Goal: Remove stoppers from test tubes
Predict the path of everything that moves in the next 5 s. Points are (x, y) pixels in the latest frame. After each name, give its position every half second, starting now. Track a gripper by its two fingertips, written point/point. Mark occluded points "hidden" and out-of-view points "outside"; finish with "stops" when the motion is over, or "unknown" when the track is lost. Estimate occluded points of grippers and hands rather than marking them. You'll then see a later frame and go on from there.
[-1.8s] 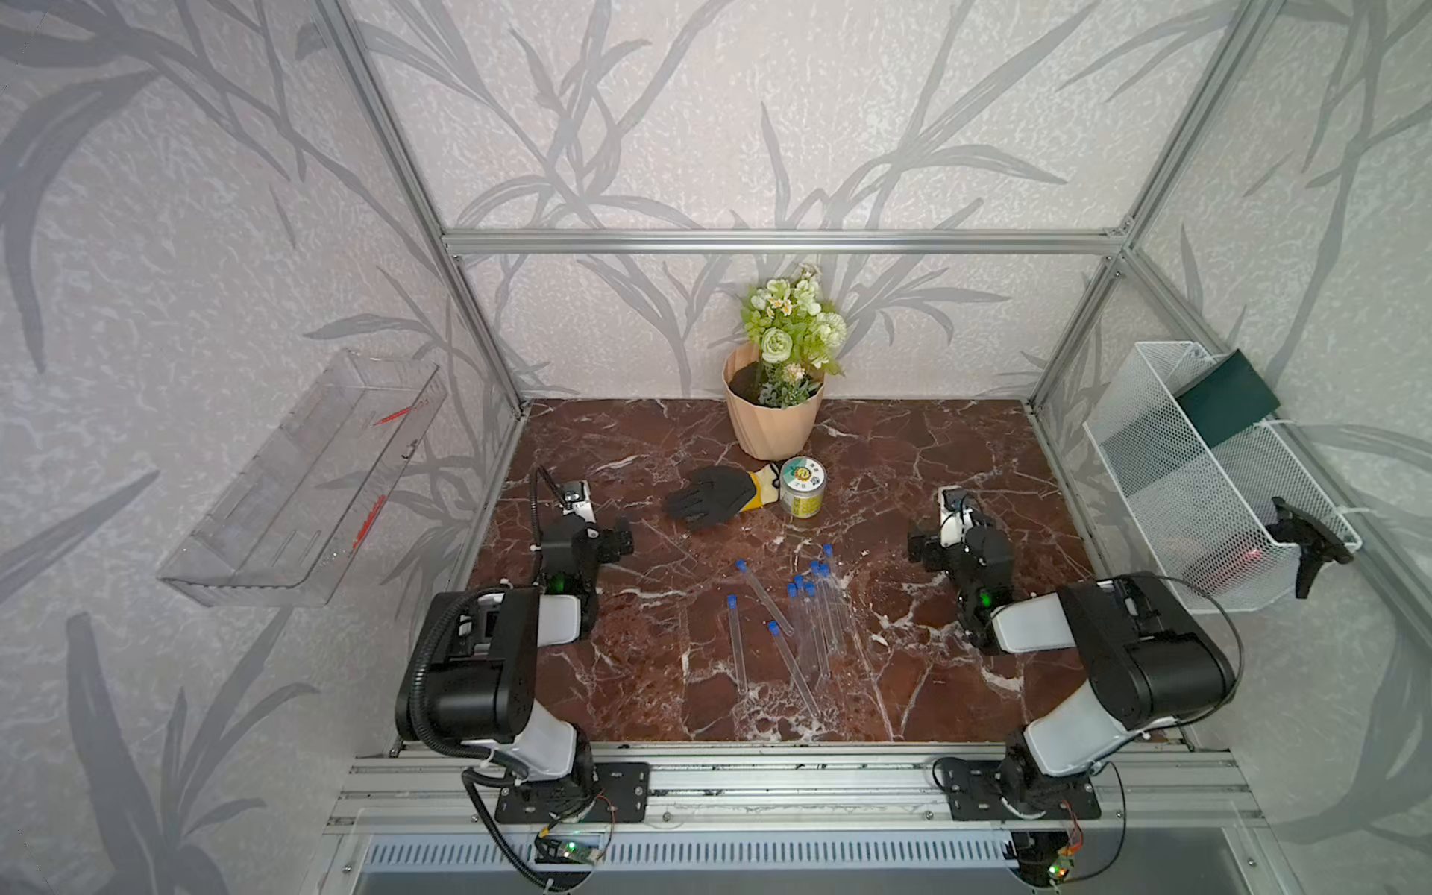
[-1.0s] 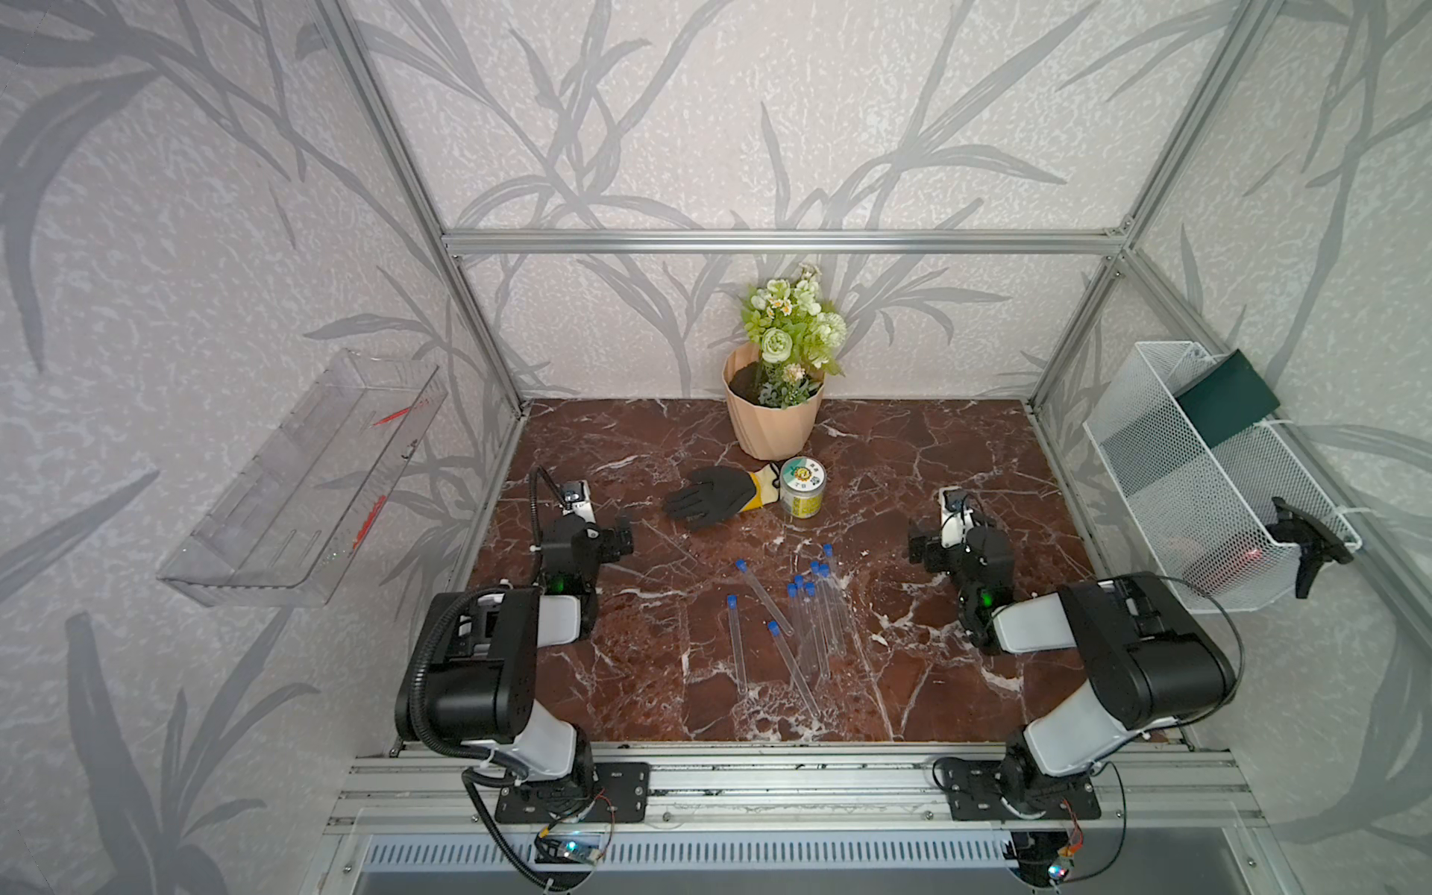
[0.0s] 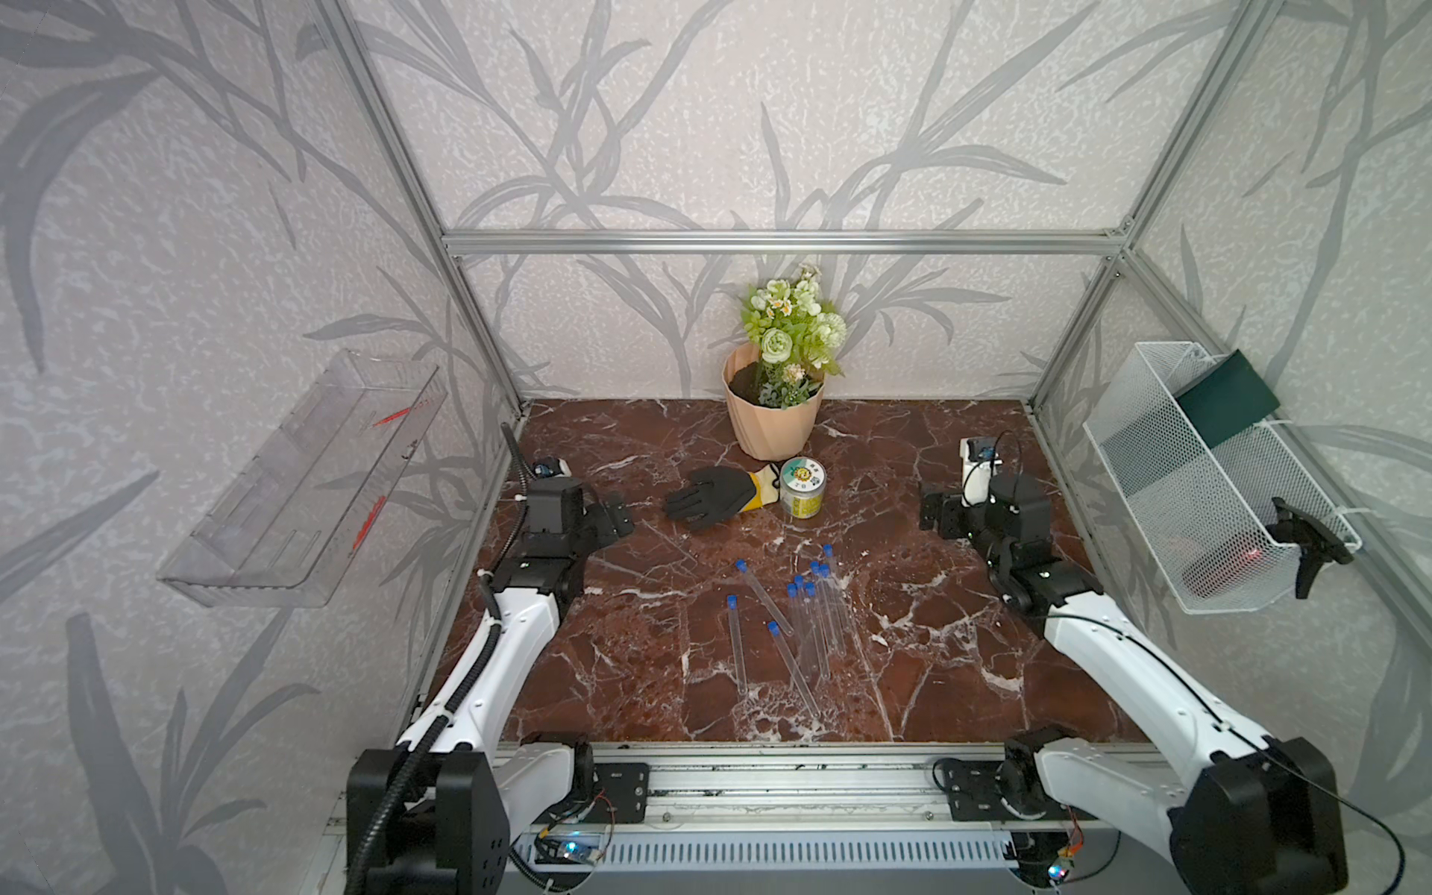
robot's left gripper: (567, 523)/(620, 501) (630, 589)/(682, 571) (643, 635)/(697, 616) (668, 620)/(716, 607) (681, 629)/(725, 623) (697, 632)/(740, 630) (717, 629)/(751, 628) (727, 634)/(753, 635) (732, 636)/(745, 637) stops
robot's right gripper: (919, 483)/(976, 479) (889, 540)/(942, 540) (853, 575)/(900, 571) (841, 583)/(880, 581) (842, 580)/(883, 580) (844, 580)/(885, 579) (852, 577)/(893, 577) stops

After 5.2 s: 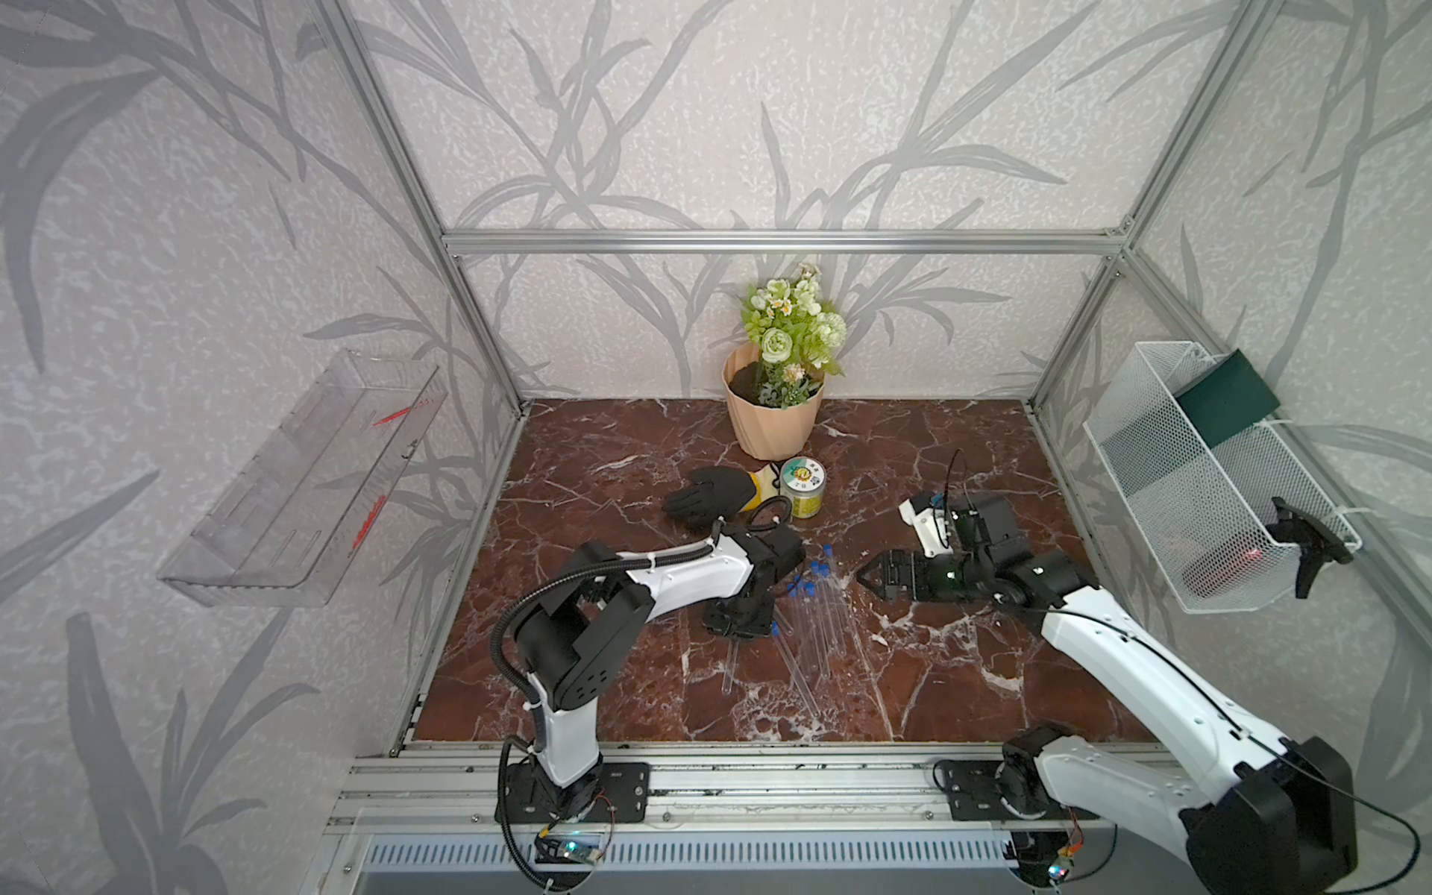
clear test tube: (734, 649) (739, 639) (744, 629) (770, 616) (785, 619) stops
robot's left gripper: (733, 636)/(740, 637) (737, 630)/(743, 631) (744, 616)/(750, 617) (776, 601)/(782, 603) (791, 606)/(796, 607) stops
robot's right gripper: (857, 576)/(898, 578) (857, 578)/(898, 580) (855, 583)/(893, 584) (844, 576)/(873, 577) (815, 570)/(837, 571) (798, 568)/(812, 569) (792, 565)/(805, 566) (792, 562)/(801, 563) stops

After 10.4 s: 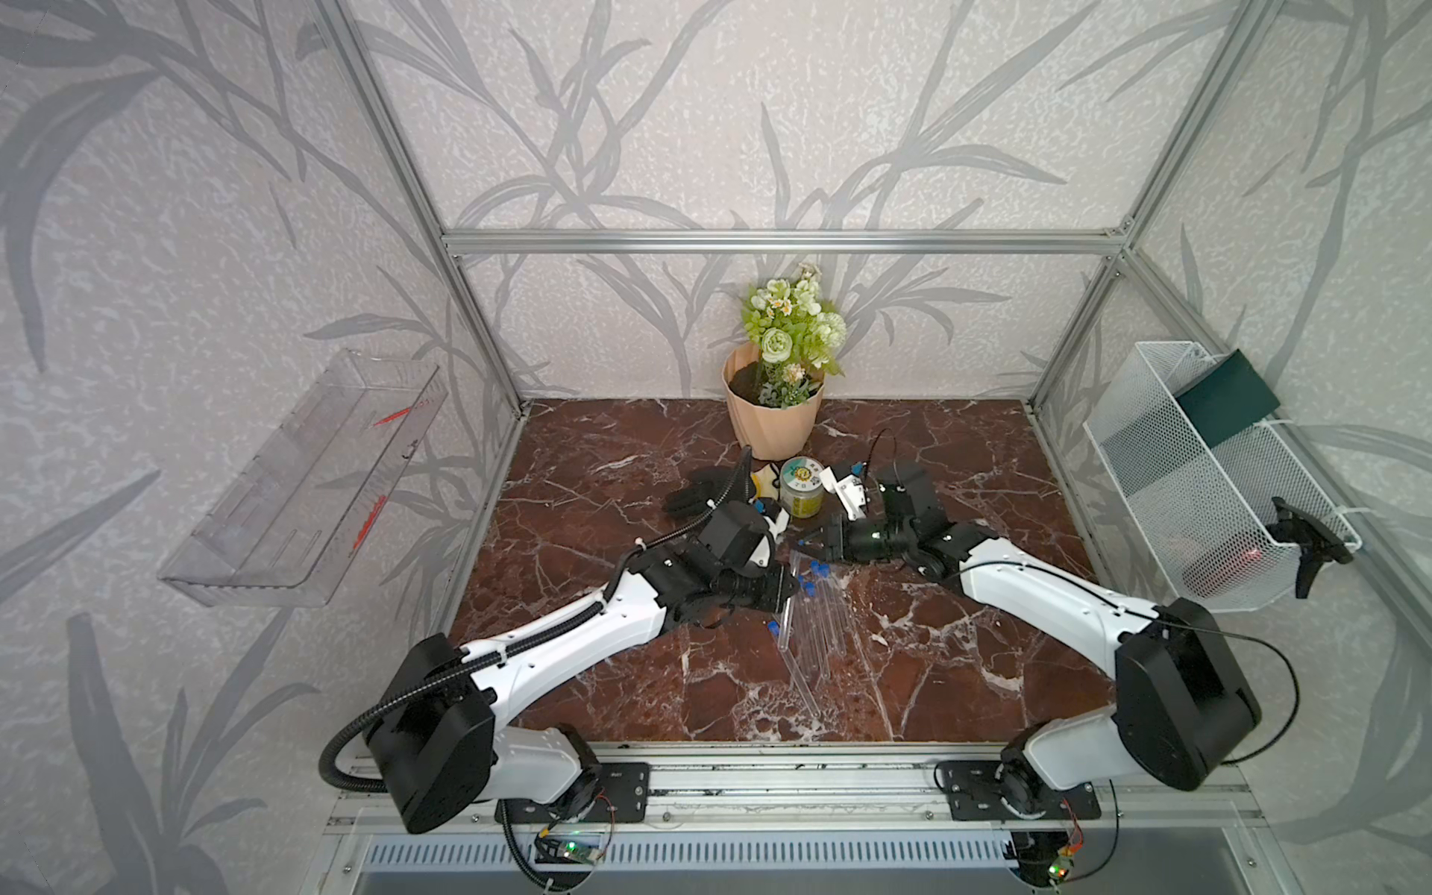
clear test tube: (790, 597) (790, 597) (792, 595) (793, 596) (794, 597) (795, 596) (796, 594) (794, 597) (780, 616) (765, 635) (733, 626)
blue stopper: (797, 544) (797, 542) (799, 537) (801, 538) (802, 539) (804, 537) (805, 533) (808, 526) (819, 502) (830, 479) (852, 508)
robot's left gripper: (792, 588)/(797, 589) (793, 587)/(798, 588) (793, 582)/(799, 583) (794, 583)/(799, 584) (794, 584)/(800, 585) (797, 581)/(802, 582) (798, 577)/(803, 578) (799, 576)/(804, 578) (800, 572)/(805, 573) (772, 617)/(777, 618) (742, 610)/(747, 609)
robot's right gripper: (791, 541)/(795, 542) (792, 539)/(796, 539) (794, 533)/(797, 534) (797, 535)/(800, 535) (799, 537)/(803, 537) (801, 532)/(804, 532) (802, 528)/(805, 528) (802, 526)/(806, 526) (805, 522)/(808, 522) (822, 477)/(826, 478) (852, 503)/(857, 504)

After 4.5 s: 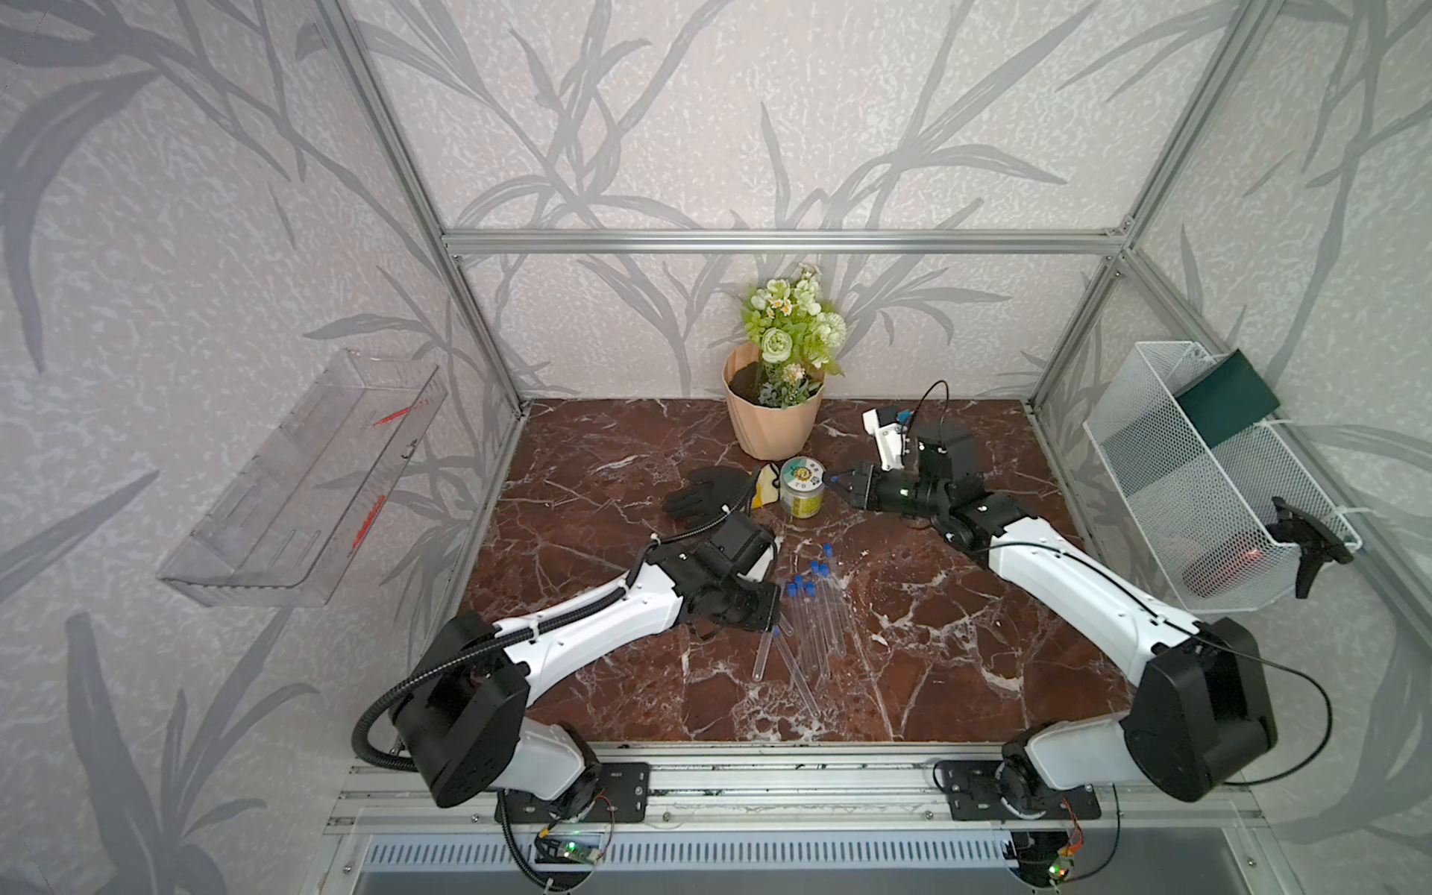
clear test tube: (765, 635) (733, 626) (700, 617) (680, 612) stops
blue stopper: (830, 479) (852, 508) (873, 537) (889, 557) (895, 561) (902, 565) (909, 586) (914, 607) stops
robot's left gripper: (772, 617)/(777, 618) (742, 610)/(747, 609) (685, 605)/(691, 604) (675, 598)/(681, 599) (678, 596)/(686, 596) (676, 597)/(692, 597) (669, 587)/(694, 587) (669, 594)/(702, 593) (683, 614)/(718, 613) (696, 625)/(731, 624) (737, 648)/(772, 647)
robot's right gripper: (822, 477)/(826, 478) (852, 503)/(857, 504) (881, 549)/(886, 550) (886, 558)/(892, 559) (891, 560)/(897, 562) (896, 565)/(903, 566) (905, 586)/(912, 587) (910, 609)/(918, 609) (908, 613)/(919, 613) (902, 596)/(927, 597) (889, 601)/(928, 602)

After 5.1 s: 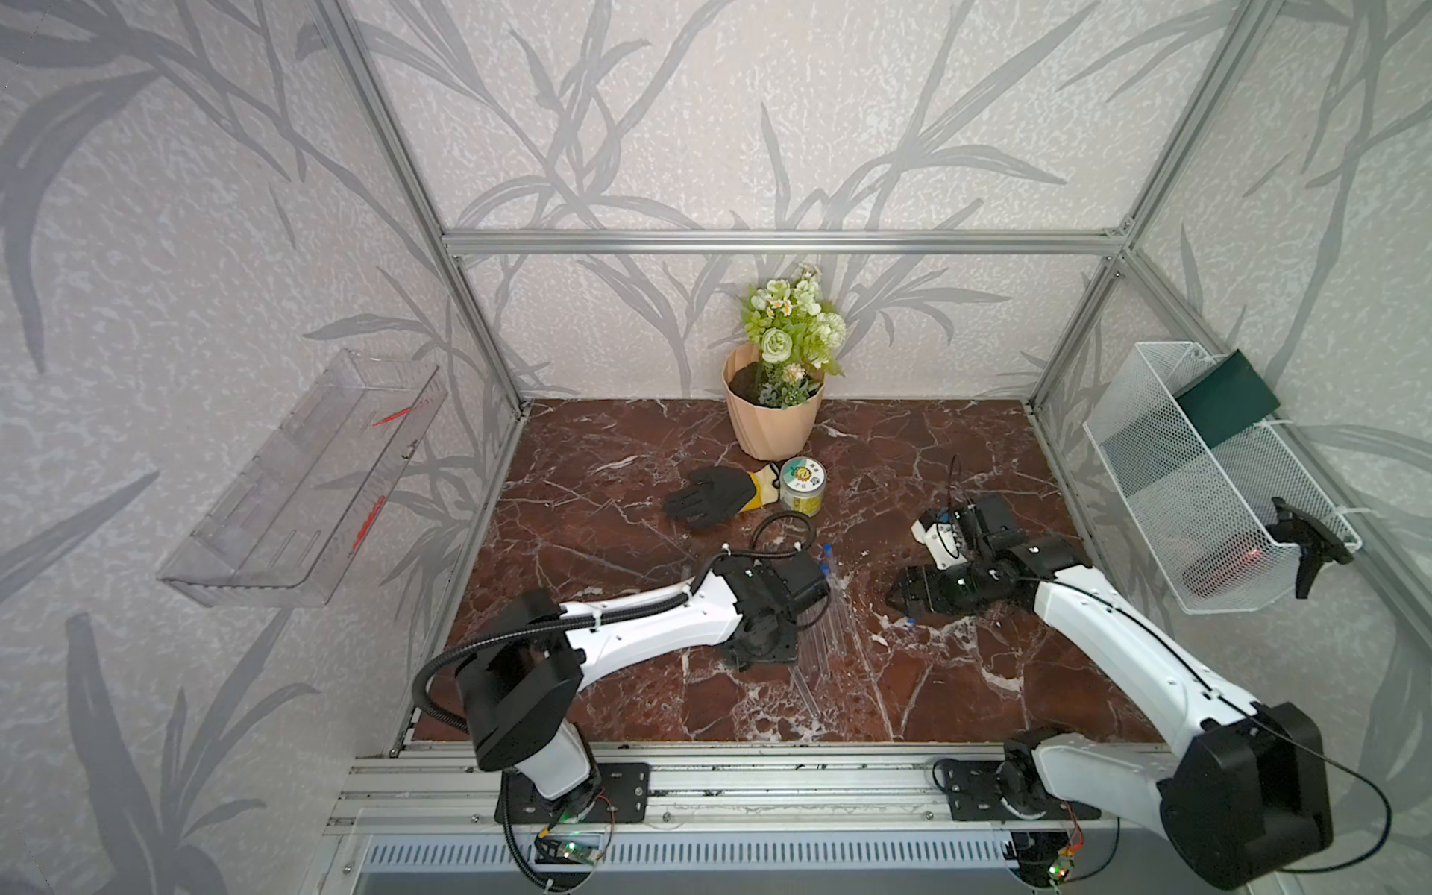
clear test tube with blue stopper: (794, 671) (794, 671) (794, 671) (794, 672) (790, 673) (782, 673) (754, 666) stops
robot's left gripper: (749, 653)/(784, 652) (771, 654)/(802, 650) (769, 654)/(798, 650) (766, 654)/(794, 650) (768, 656)/(790, 654) (773, 658)/(783, 658) (746, 650)/(754, 650) (731, 652)/(747, 653) (738, 661)/(748, 662) (740, 662)/(746, 662) (751, 642)/(757, 642)
robot's right gripper: (885, 599)/(925, 599) (881, 598)/(921, 599) (877, 598)/(921, 599) (878, 597)/(922, 598) (882, 594)/(926, 597) (891, 586)/(935, 593) (890, 574)/(934, 582) (887, 569)/(931, 580) stops

